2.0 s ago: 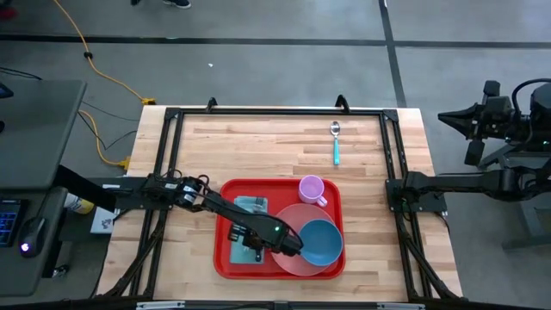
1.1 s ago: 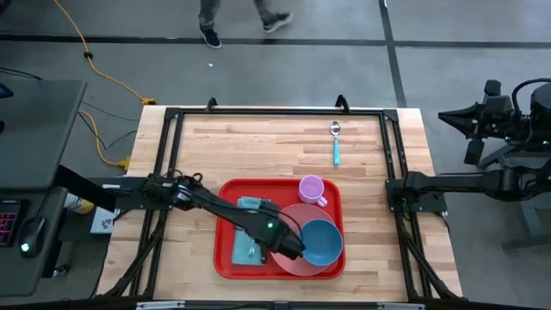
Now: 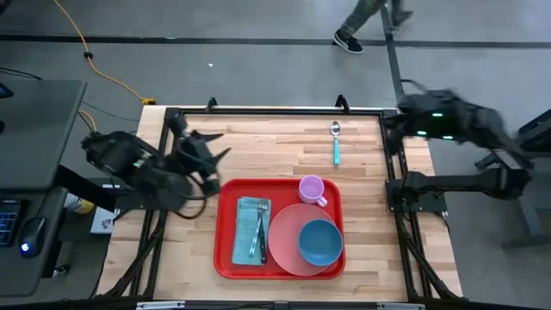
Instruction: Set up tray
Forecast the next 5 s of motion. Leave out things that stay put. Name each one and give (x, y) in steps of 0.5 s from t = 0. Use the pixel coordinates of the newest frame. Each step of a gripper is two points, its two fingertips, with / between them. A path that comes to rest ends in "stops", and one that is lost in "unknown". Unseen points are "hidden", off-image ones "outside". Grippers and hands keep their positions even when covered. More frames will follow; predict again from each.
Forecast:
robot's left gripper: (223, 134)/(231, 148) (180, 112)/(186, 127) (177, 125)/(183, 137) (177, 126)/(183, 137) (171, 124)/(176, 135) (172, 129)/(176, 140) stops
robot's right gripper: (381, 121)/(381, 121) (368, 127)/(368, 127) (361, 136)/(361, 136) (322, 143)/(322, 143) (288, 169)/(288, 169) (272, 192)/(272, 192) (269, 204)/(269, 204) (267, 204)/(267, 204) (268, 194)/(268, 194) (270, 201)/(270, 201) (268, 202)/(268, 202)

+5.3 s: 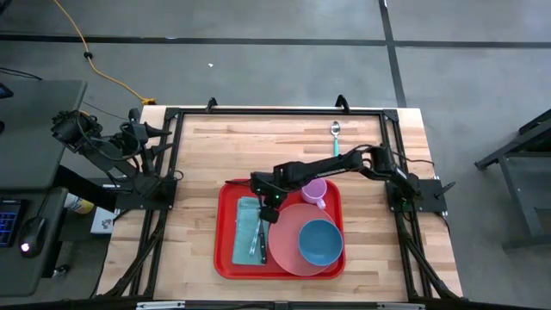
robot's left gripper: (173, 132)/(177, 144) (173, 133)/(177, 144) (173, 133)/(177, 144) (173, 133)/(177, 144) (174, 134)/(177, 146) (174, 135)/(177, 147) (175, 135)/(177, 147) (175, 139)/(177, 151) (176, 147)/(176, 158) stops
robot's right gripper: (267, 203)/(267, 203) (267, 198)/(267, 198) (262, 199)/(262, 199) (257, 201)/(257, 201) (254, 197)/(254, 197) (259, 219)/(259, 219) (261, 242)/(261, 242) (255, 250)/(255, 250) (251, 195)/(251, 195) (310, 138)/(311, 138) (326, 132)/(335, 130)

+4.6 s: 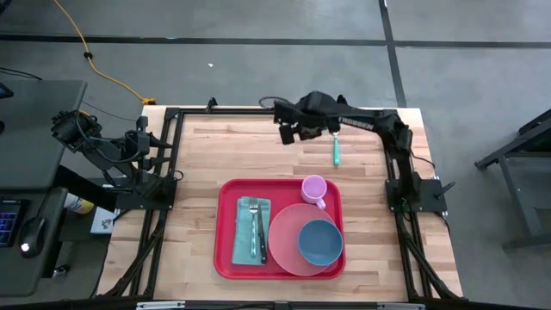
spoon with teal handle: (336, 143) (336, 143) (336, 143) (336, 143) (336, 143) (336, 143) (336, 143) (335, 139) (336, 138) (328, 173) (302, 208)
robot's left gripper: (176, 147)/(176, 159) (176, 148)/(176, 160) (176, 148)/(176, 160) (176, 148)/(176, 159) (176, 148)/(176, 159) (176, 148)/(176, 159) (176, 148)/(176, 160) (176, 150)/(176, 161) (175, 153)/(175, 165) (175, 158)/(173, 170) (174, 162)/(171, 173)
robot's right gripper: (310, 134)/(310, 134) (326, 136)/(339, 133) (331, 153)/(345, 153) (330, 155)/(343, 155) (328, 155)/(340, 155) (328, 158)/(336, 157) (332, 159)/(335, 158) (330, 157)/(332, 157) (334, 144)/(336, 144) (336, 190)/(338, 189) (304, 251)/(306, 251)

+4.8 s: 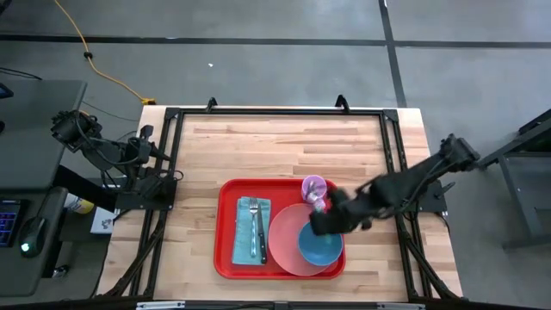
spoon with teal handle: (319, 208) (275, 208) (230, 208) (239, 206) (240, 220) (243, 223) (243, 225) (244, 227) (244, 228) (240, 230) (238, 231)
robot's right gripper: (324, 230)/(326, 230) (268, 268)/(271, 268) (227, 234)/(229, 233) (235, 228)/(237, 227) (235, 247)/(237, 247) (241, 244)/(243, 244) (239, 247)/(241, 247) (240, 248)/(242, 248) (239, 248)/(243, 248) (237, 247)/(241, 246) (228, 243)/(231, 242)

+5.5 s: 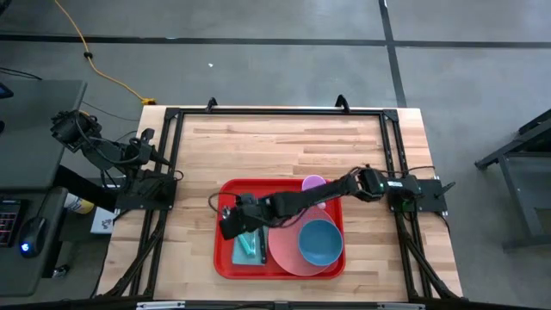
robot's left gripper: (173, 165)/(170, 177) (173, 165)/(170, 177) (174, 163)/(171, 175) (171, 150)/(172, 160) (189, 179)/(194, 185) (210, 204)/(217, 207) (220, 209)/(226, 215) (225, 207)/(229, 216) (222, 203)/(222, 212) (224, 200)/(223, 209) (227, 201)/(226, 211)
robot's right gripper: (232, 226)/(235, 225) (222, 226)/(224, 224) (211, 184)/(214, 180) (312, 117)/(320, 114) (372, 90)/(380, 86) (375, 96)/(382, 90) (373, 101)/(379, 96) stops

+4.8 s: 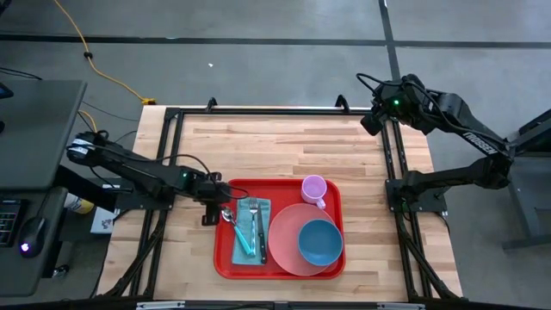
robot's left gripper: (225, 200)/(224, 210) (226, 202)/(225, 211) (226, 203)/(225, 212) (227, 204)/(226, 213) (227, 209)/(227, 210) (229, 209)/(229, 209) (226, 205)/(226, 205) (226, 205)/(226, 205) (234, 207)/(234, 207) (238, 200)/(238, 200) (240, 200)/(240, 200)

